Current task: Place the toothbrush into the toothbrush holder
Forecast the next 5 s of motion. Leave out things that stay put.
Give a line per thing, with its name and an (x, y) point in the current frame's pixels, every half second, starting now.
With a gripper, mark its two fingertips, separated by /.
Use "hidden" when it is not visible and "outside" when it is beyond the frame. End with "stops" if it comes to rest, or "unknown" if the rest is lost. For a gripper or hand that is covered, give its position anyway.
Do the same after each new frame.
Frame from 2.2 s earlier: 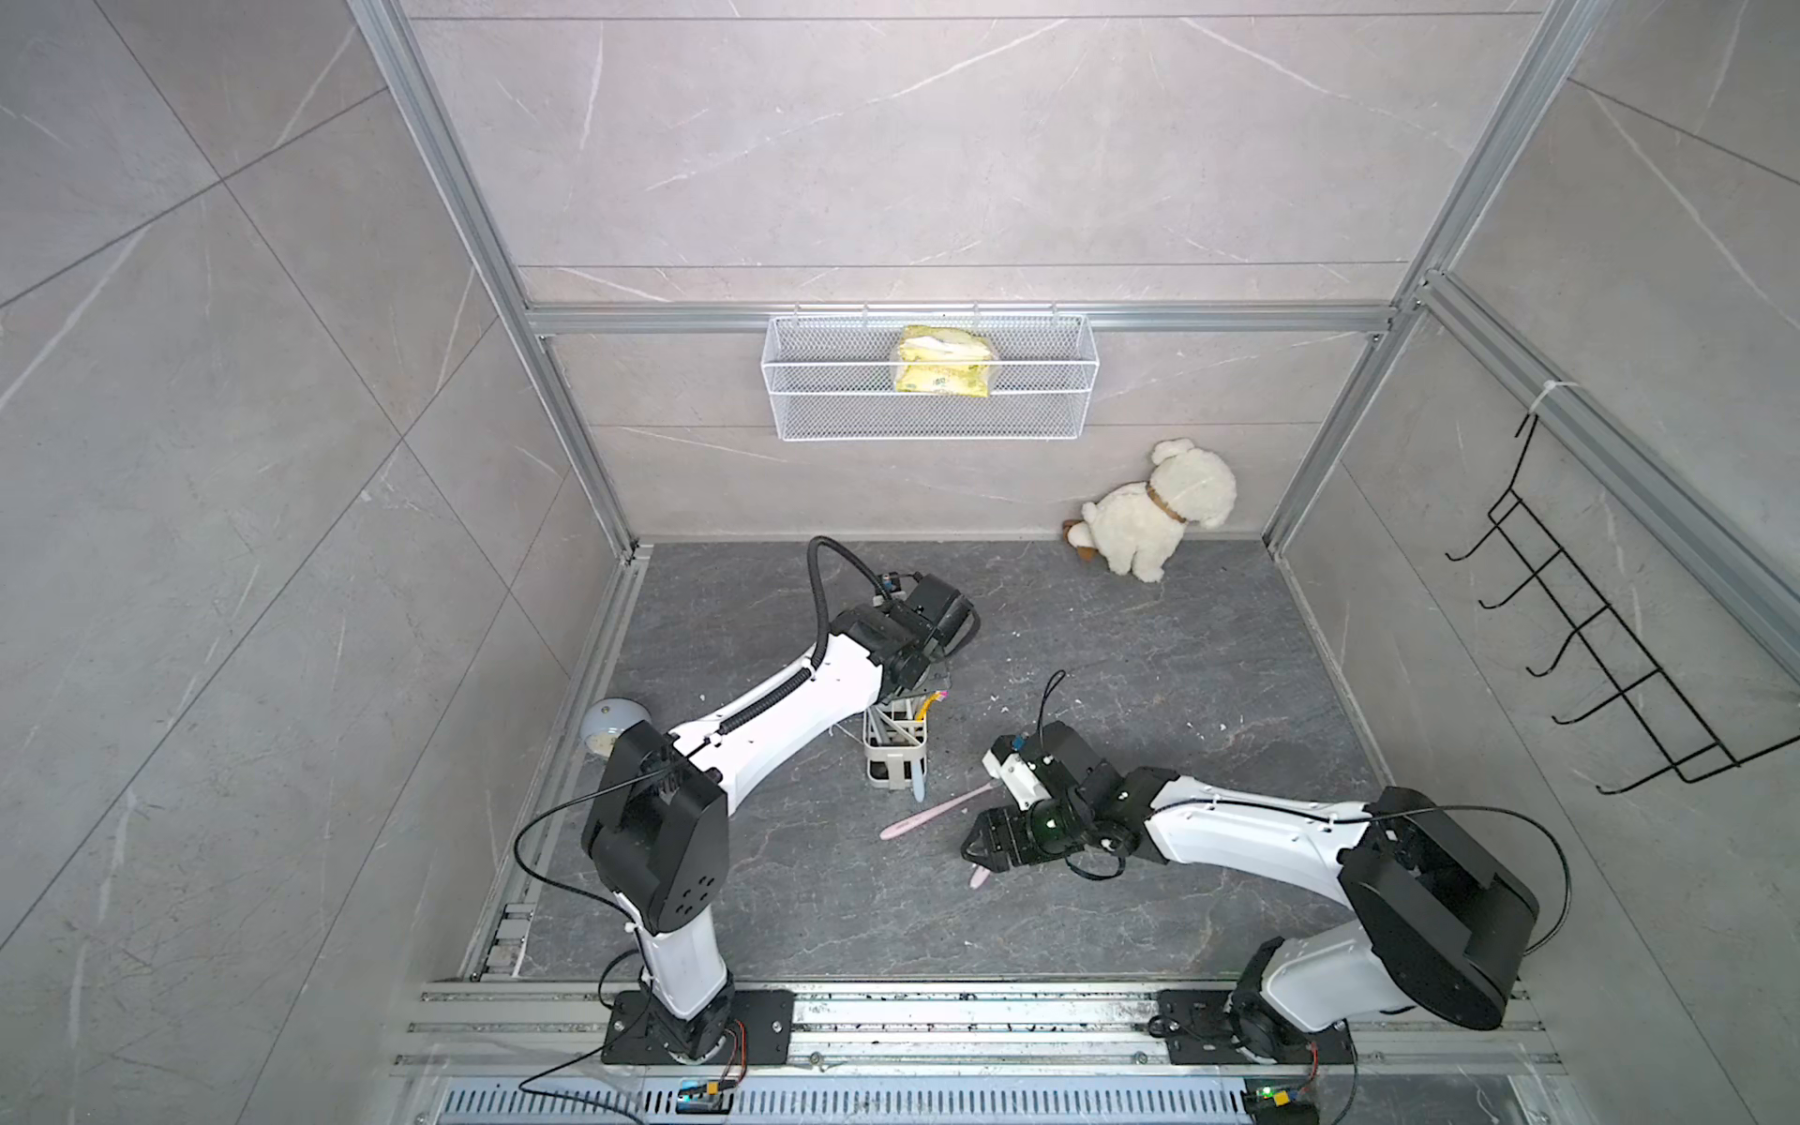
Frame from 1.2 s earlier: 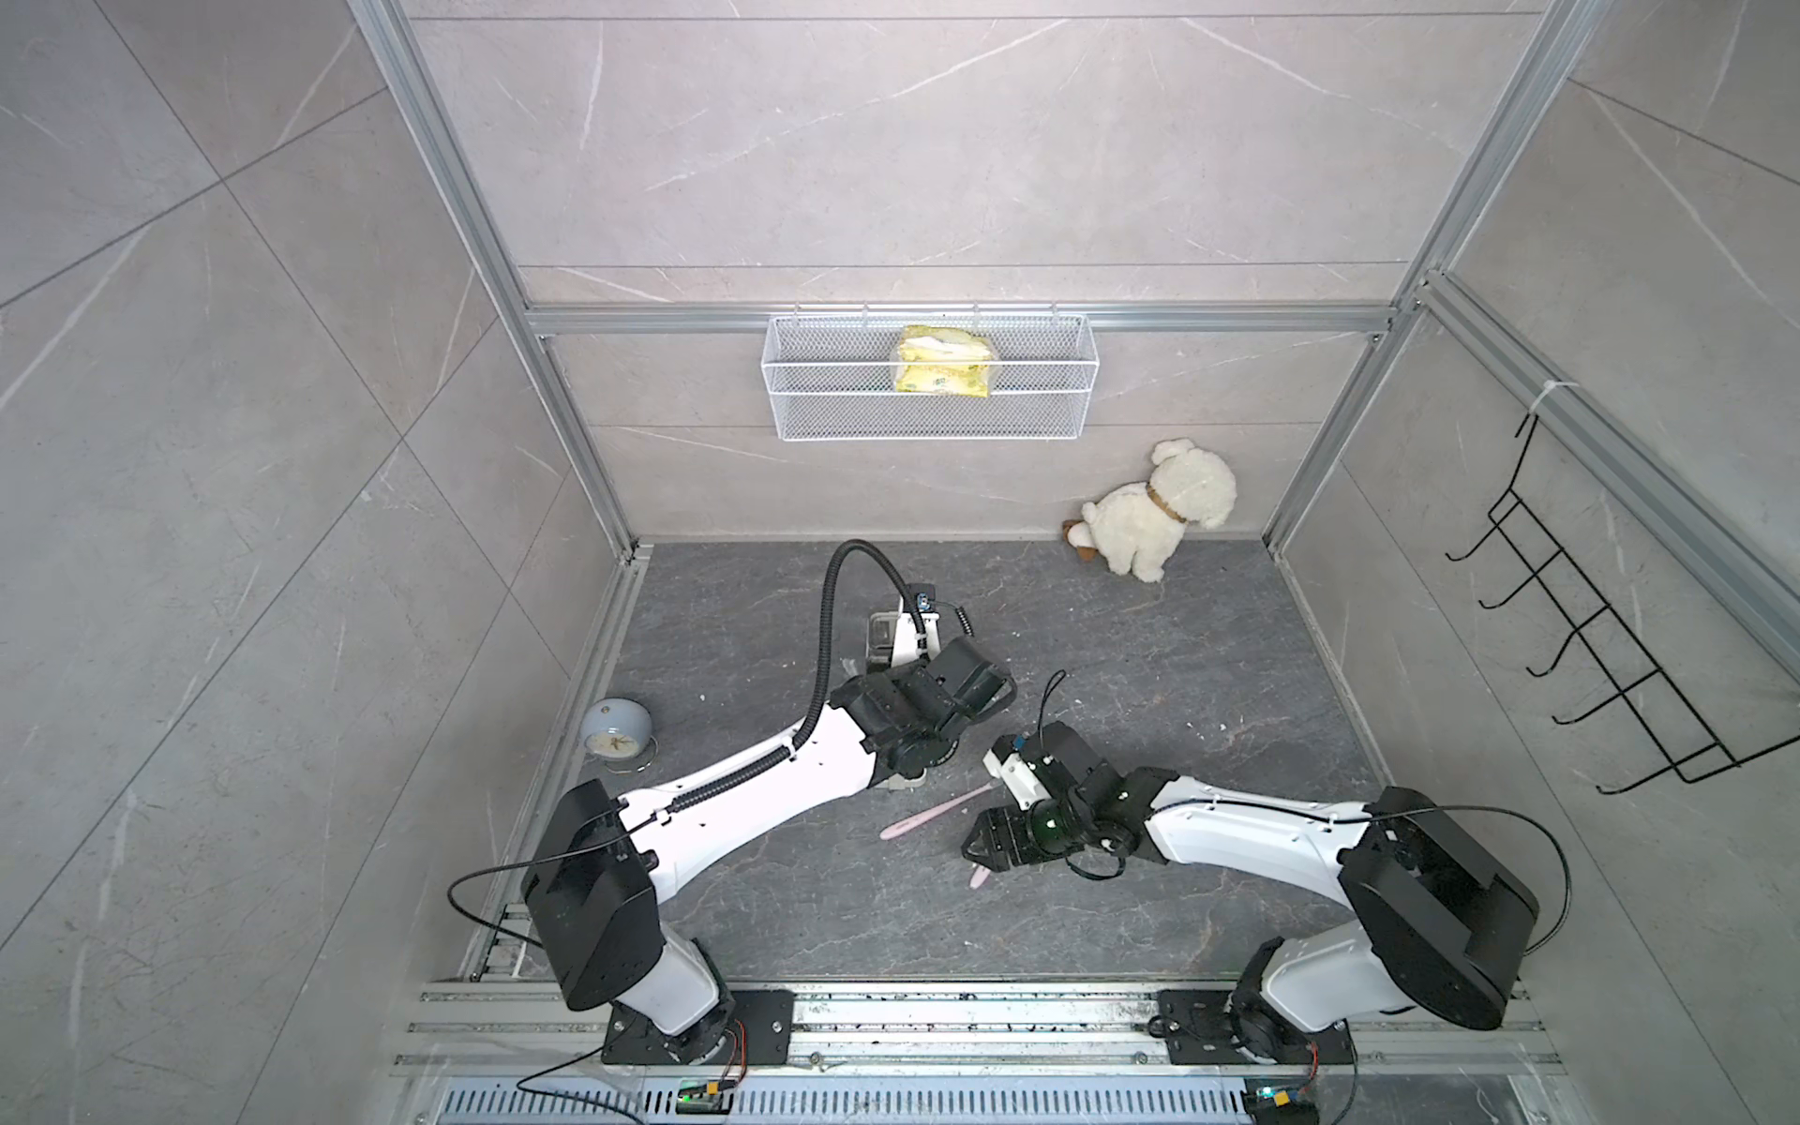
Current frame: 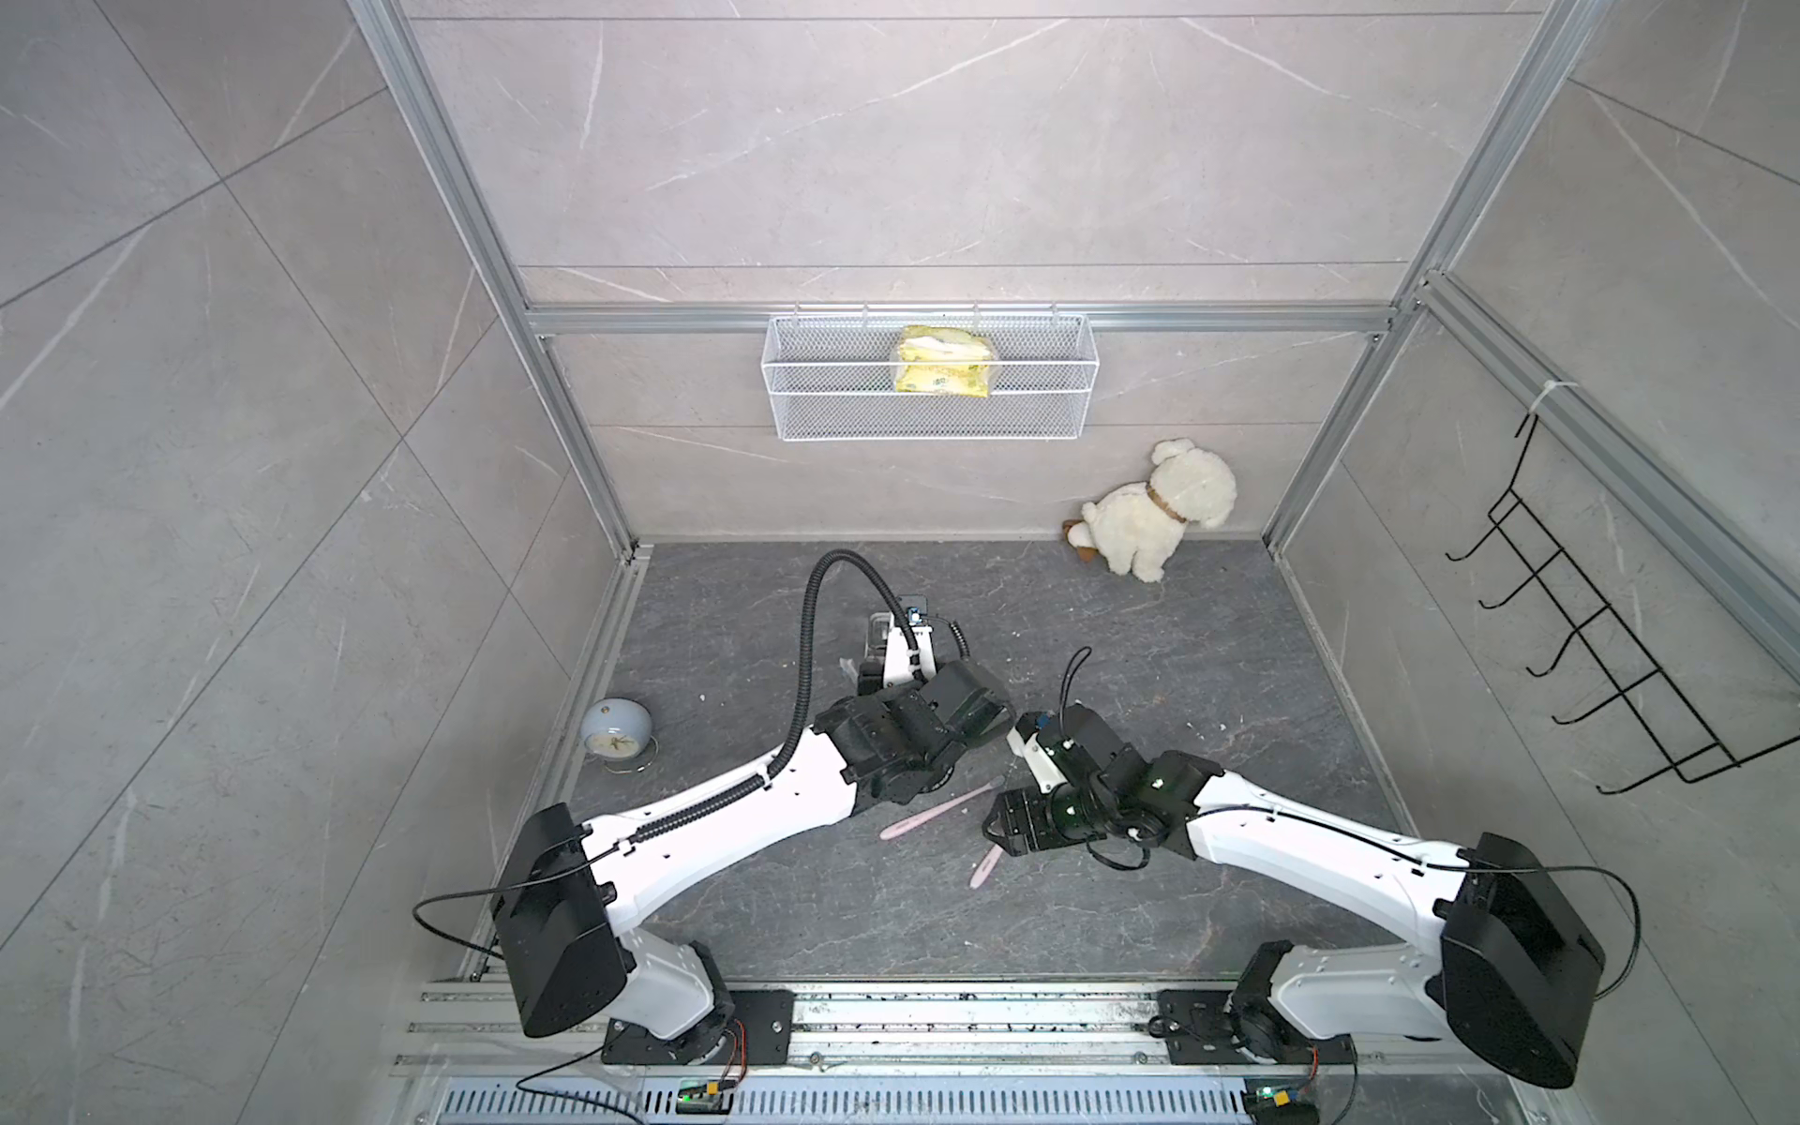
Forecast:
pink toothbrush: (1004, 835) (1004, 835) (1023, 845) (1040, 853) (1049, 855) (1031, 848) (1016, 859) (1005, 858) (977, 815) (928, 726) hidden
robot's left gripper: (876, 664)/(919, 662) (871, 677)/(922, 676) (877, 702)/(928, 702) (887, 722)/(939, 721) (901, 755)/(957, 750) (925, 783)/(987, 770) (960, 778)/(1012, 758) (993, 761)/(997, 760) (966, 729)/(968, 728) (881, 582)/(884, 581) (876, 580)/(879, 580)
robot's right gripper: (985, 831)/(1032, 822) (996, 850)/(1053, 843) (1025, 836)/(1045, 831) (1036, 863)/(1077, 849) (1047, 868)/(1056, 866) (1030, 867)/(1038, 865) (1014, 870)/(1020, 868) (1002, 875)/(1008, 872) (987, 874)/(1026, 858) (985, 857)/(1028, 839) (991, 834)/(1034, 820)

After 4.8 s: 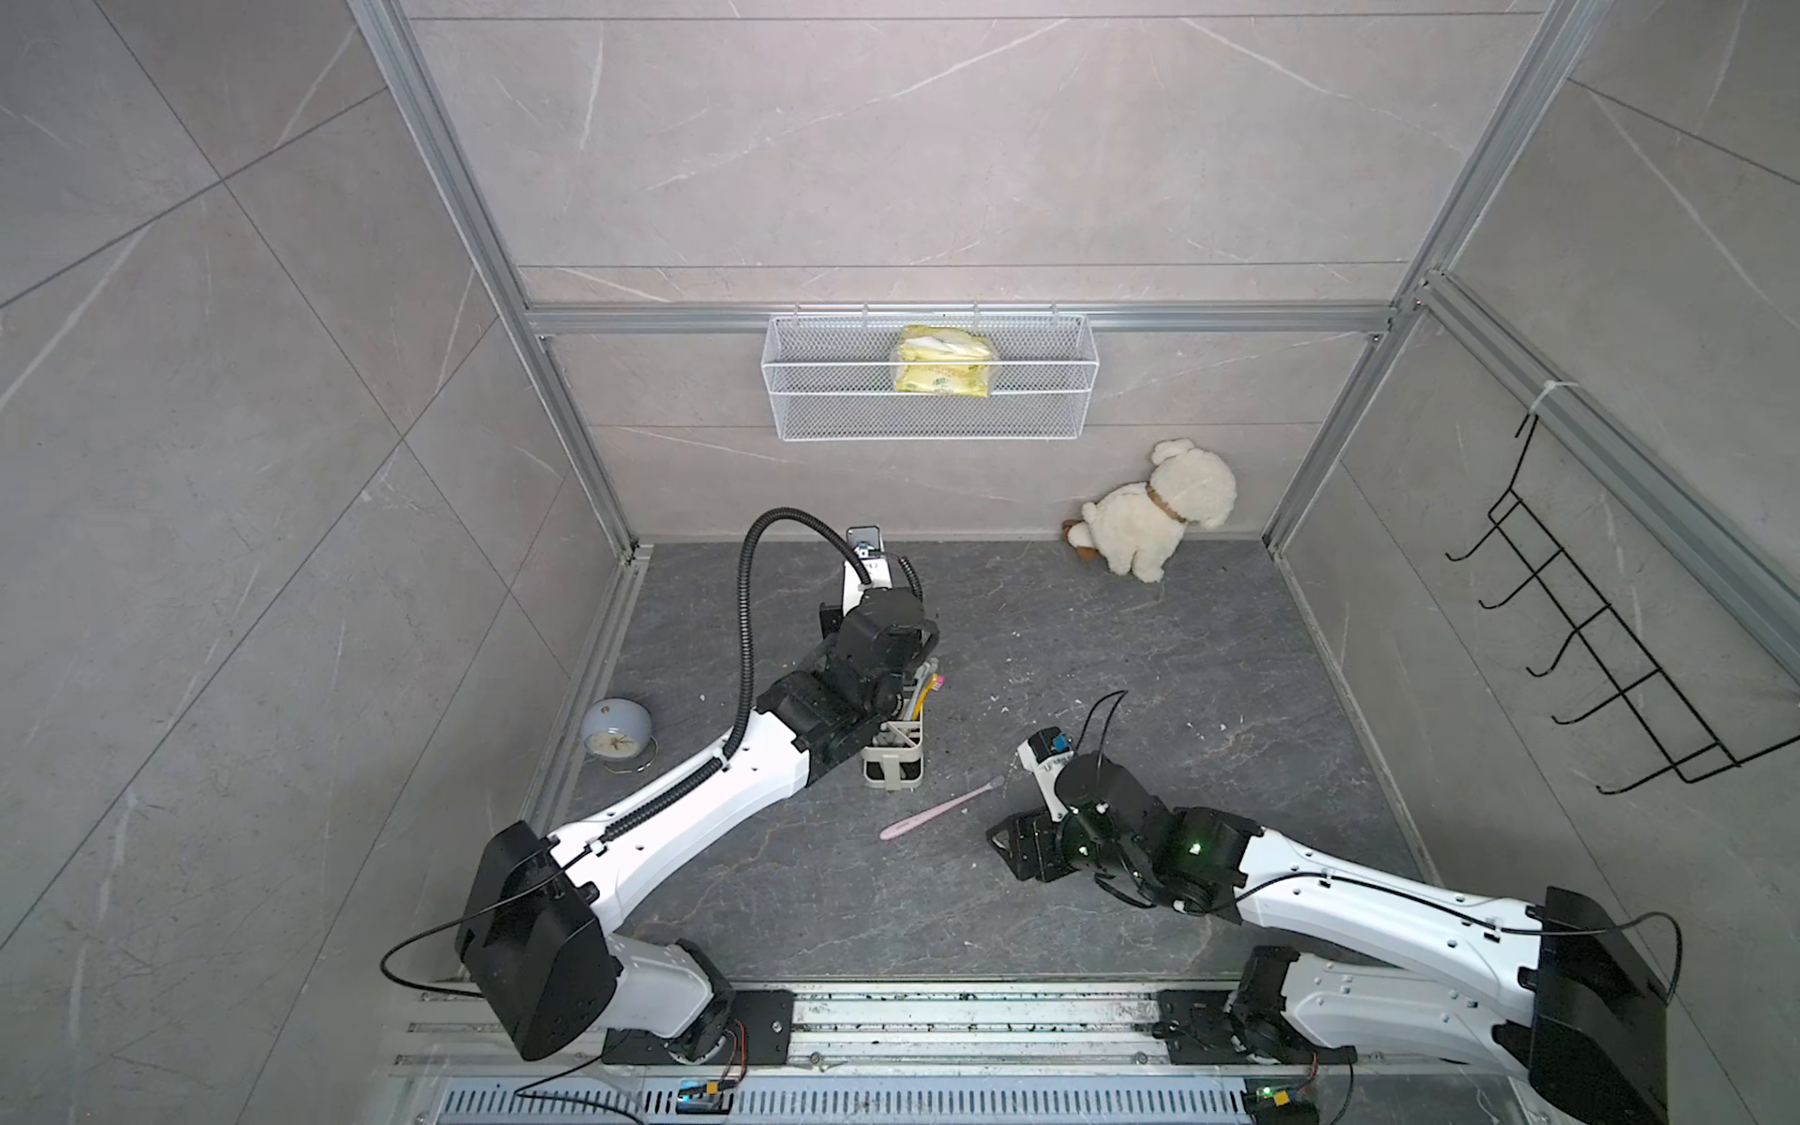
robot's left gripper: (873, 578)/(875, 578) (885, 583)/(888, 583) (873, 595)/(875, 594) (874, 618)/(877, 618) (876, 634)/(878, 633) (869, 638)/(906, 634) (838, 638)/(893, 627) (782, 718)/(834, 706) (782, 734)/(831, 721) (754, 746)/(804, 731) (801, 740)/(851, 729)
robot's right gripper: (988, 836)/(1031, 822) (993, 839)/(1036, 825) (993, 840)/(1035, 826) (992, 841)/(1034, 826) (994, 848)/(1037, 834) (994, 847)/(1036, 834) (930, 869)/(965, 852) (943, 821)/(994, 815) (949, 785)/(982, 784) (968, 775)/(991, 772) (980, 795)/(1031, 800)

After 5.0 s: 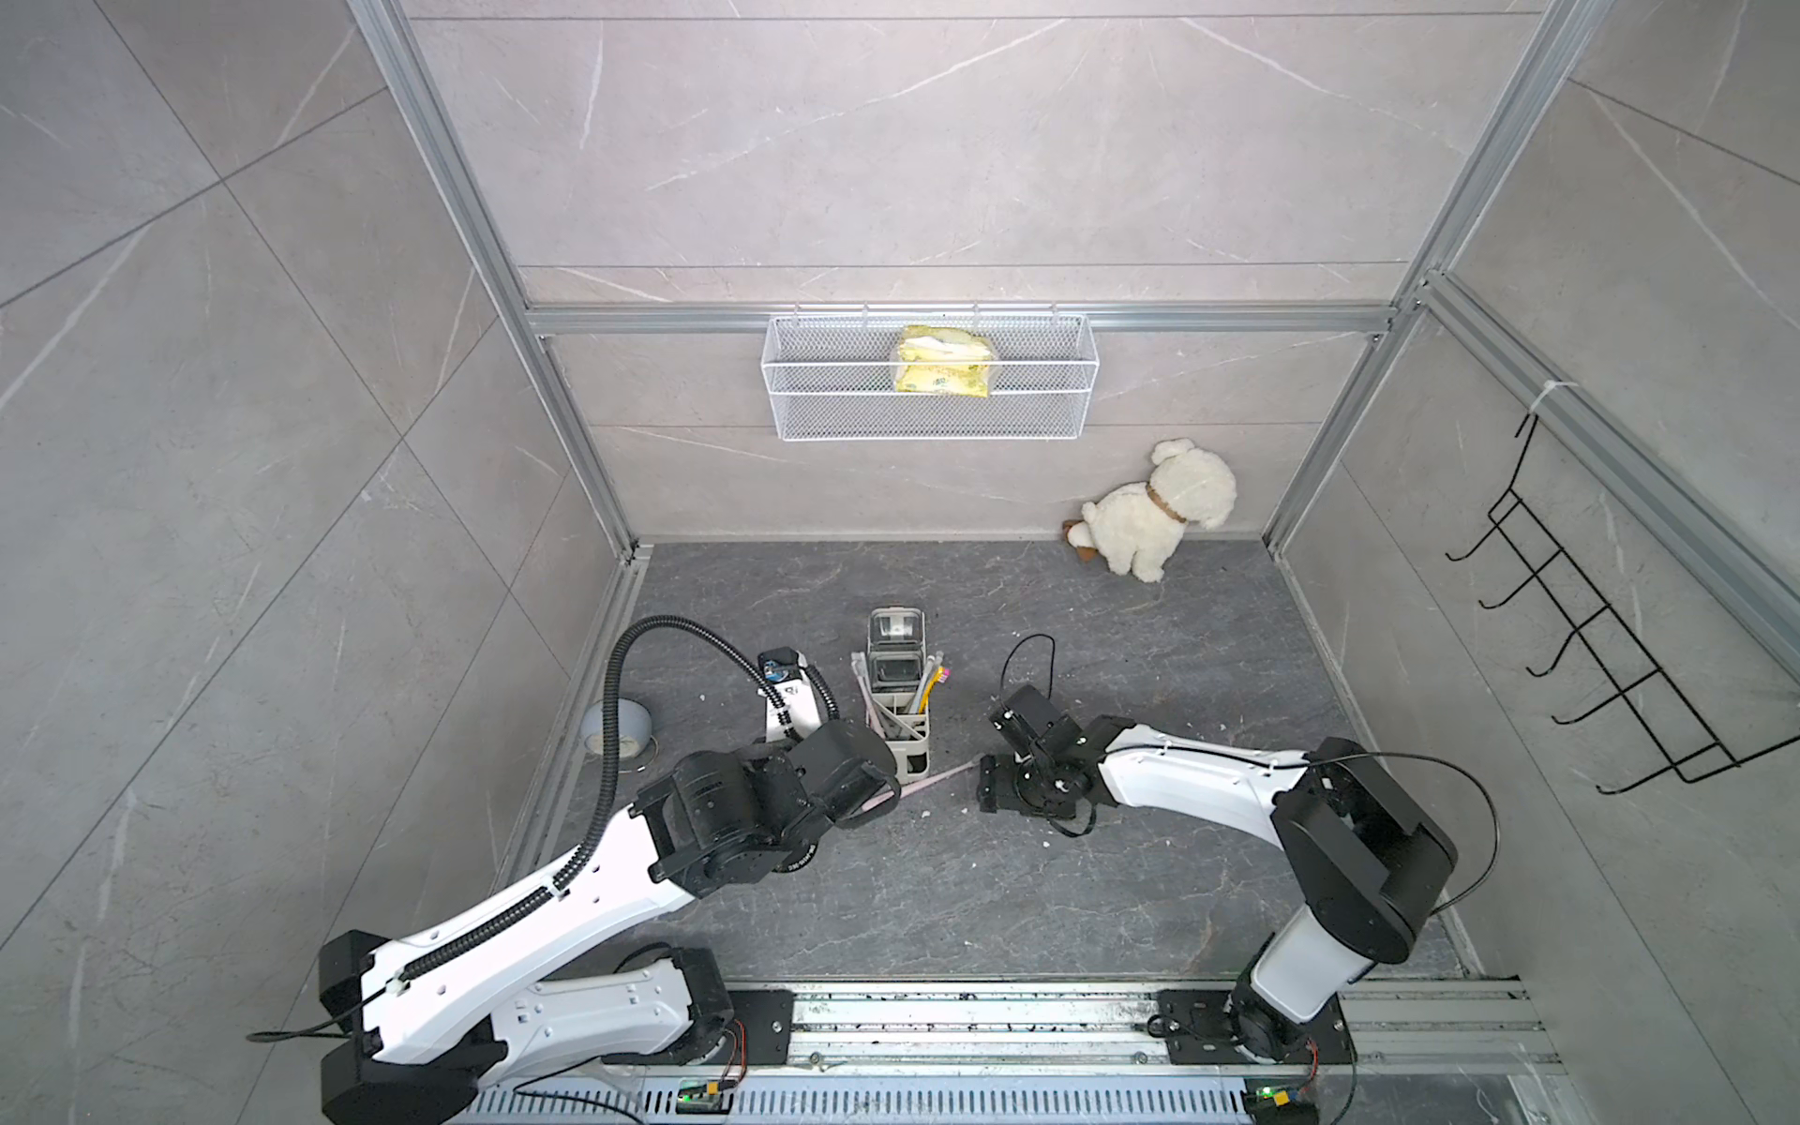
pink toothbrush: (920, 785) (920, 782) (926, 779) (934, 778) (948, 773) (948, 773) (948, 773) (961, 775) (1012, 793) stops
robot's left gripper: (801, 740)/(851, 729) (803, 734)/(851, 723) (791, 742)/(835, 729) (782, 753)/(821, 740) (796, 755)/(835, 743) (812, 754)/(852, 743) (807, 757)/(847, 745) (792, 760)/(829, 747) (792, 766)/(829, 754) (844, 746)/(883, 735) (855, 744)/(900, 733)
robot's right gripper: (980, 795)/(1031, 800) (949, 745)/(992, 779) (968, 764)/(990, 780) (987, 770)/(1001, 774) (1047, 719)/(1067, 723) (963, 738)/(1015, 760) (947, 738)/(988, 758) (980, 747)/(990, 749) (1000, 750)/(1026, 746) (980, 806)/(1032, 797) (1021, 832)/(1033, 831)

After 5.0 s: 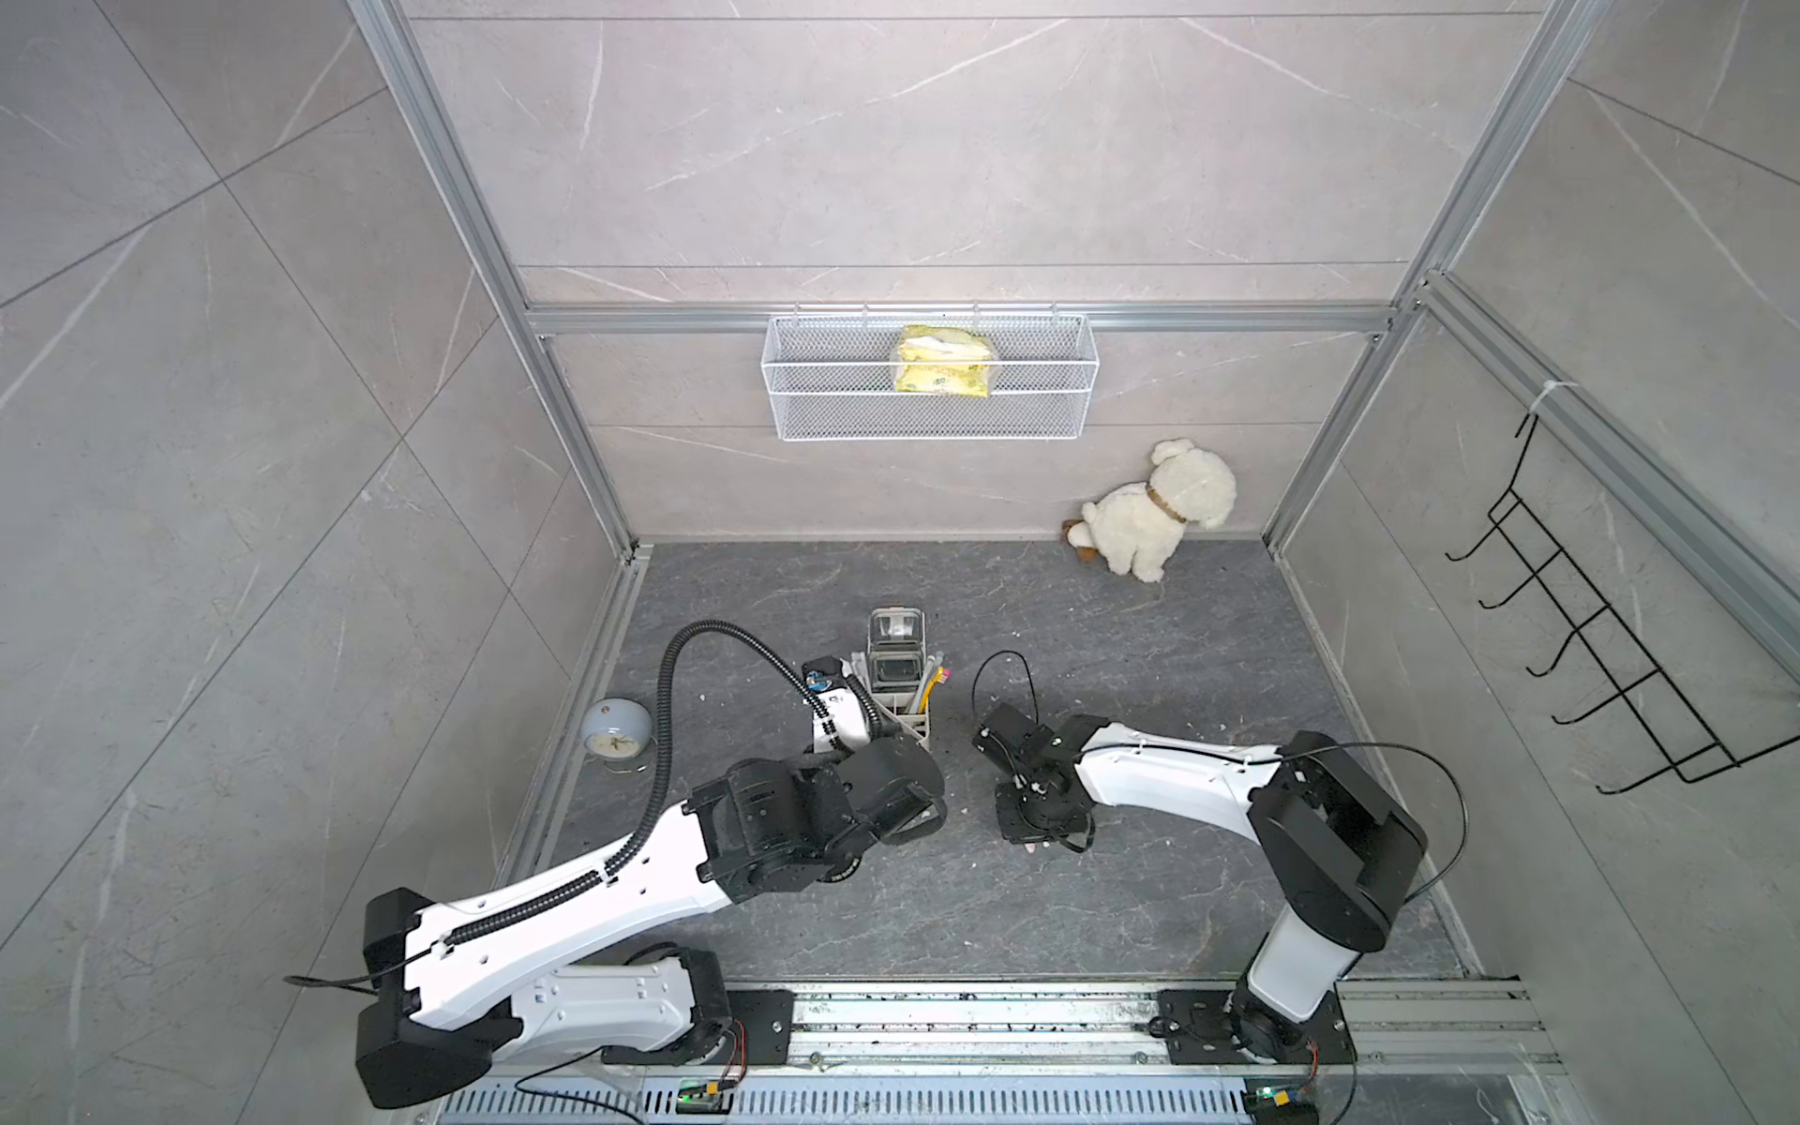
pink toothbrush: (1015, 793) (1010, 804) (1006, 804) (1009, 802) (1014, 804) (1009, 804) (973, 782) hidden hidden hidden hidden
robot's left gripper: (855, 744)/(900, 733) (850, 747)/(919, 724) (915, 747)/(982, 720) (957, 747)/(1012, 721) (973, 742)/(1006, 725) (993, 728)/(998, 725) (950, 685)/(957, 684) (889, 559)/(896, 558) (886, 571)/(892, 570) (889, 599)/(895, 599) (891, 620)/(896, 619)
robot's right gripper: (1021, 832)/(1033, 831) (1024, 852)/(1031, 852) (1016, 848)/(1023, 848) (1022, 837)/(1027, 836) (1028, 841)/(1033, 840) (1023, 846)/(1028, 844) (1010, 850)/(1041, 845) (1000, 860)/(1033, 856) stops

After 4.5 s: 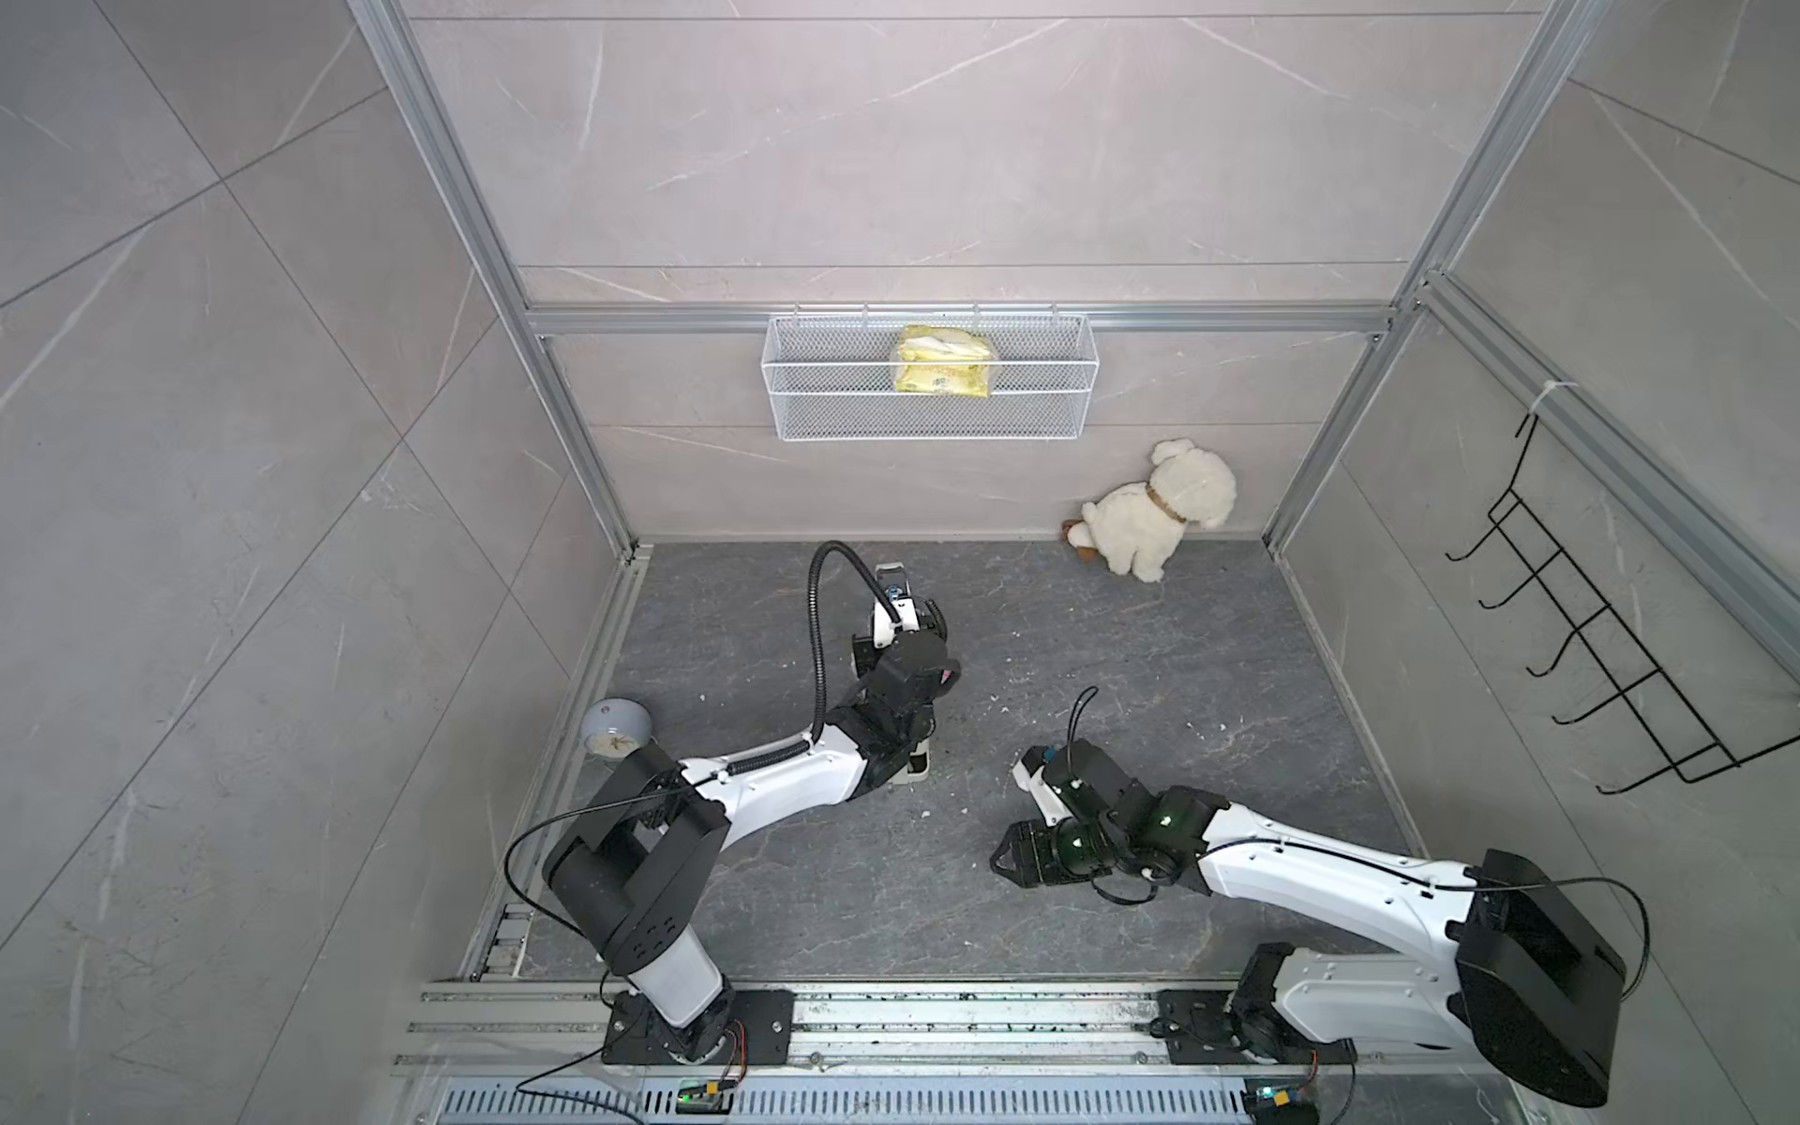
robot's left gripper: (889, 599)/(895, 599) (891, 620)/(896, 619) (900, 626)/(906, 625) (892, 626)/(910, 625) (883, 620)/(915, 617) (846, 656)/(885, 647) (836, 697)/(873, 688) stops
robot's right gripper: (992, 865)/(1025, 862) (988, 860)/(1021, 857) (985, 853)/(1019, 850) (985, 852)/(1019, 850) (972, 845)/(1005, 843) (923, 822)/(956, 814) (918, 806)/(941, 799) (932, 816)/(940, 813) (945, 833)/(952, 829) (943, 843)/(973, 823) (934, 826)/(956, 809)

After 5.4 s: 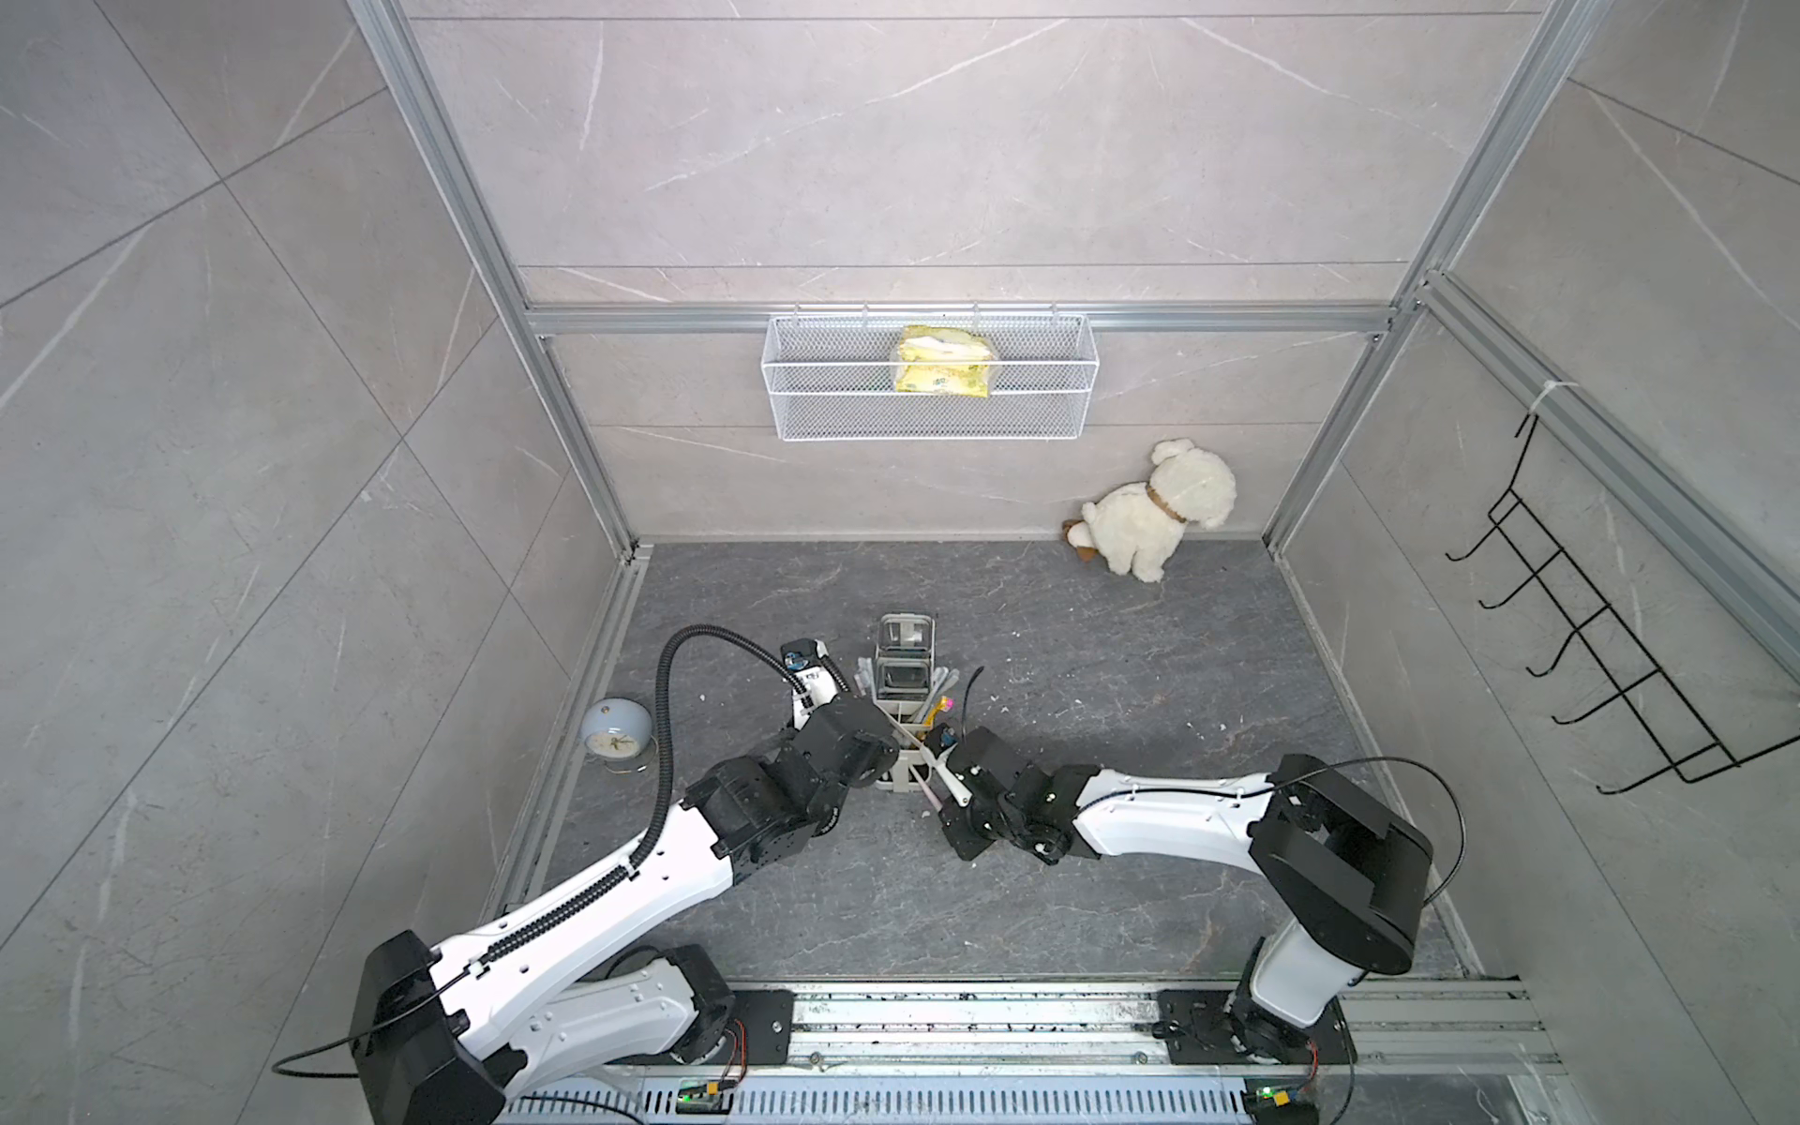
pink toothbrush: (922, 773) (950, 794) (977, 815) (1004, 836) (1003, 822) (994, 802) (969, 790) hidden hidden hidden hidden
pale blue toothbrush: (931, 757) (956, 773) (981, 789) (996, 799) stops
robot's left gripper: (834, 712)/(869, 702) (836, 713)/(870, 704) (838, 715)/(872, 706) (844, 716)/(897, 704) (910, 723)/(978, 711) (972, 729)/(985, 725) (959, 724)/(965, 723) (918, 589)/(925, 589) (914, 595)/(921, 595) (921, 607)/(927, 607) (924, 631)/(930, 631)
robot's right gripper: (943, 817)/(948, 814) (976, 842)/(980, 839) (991, 846)/(996, 843) (1024, 871)/(1028, 868) (1013, 843)/(1017, 840) (1008, 823)/(1012, 820) (995, 829)/(1026, 810) (1001, 836)/(1037, 817) (1007, 844)/(1044, 825) stops

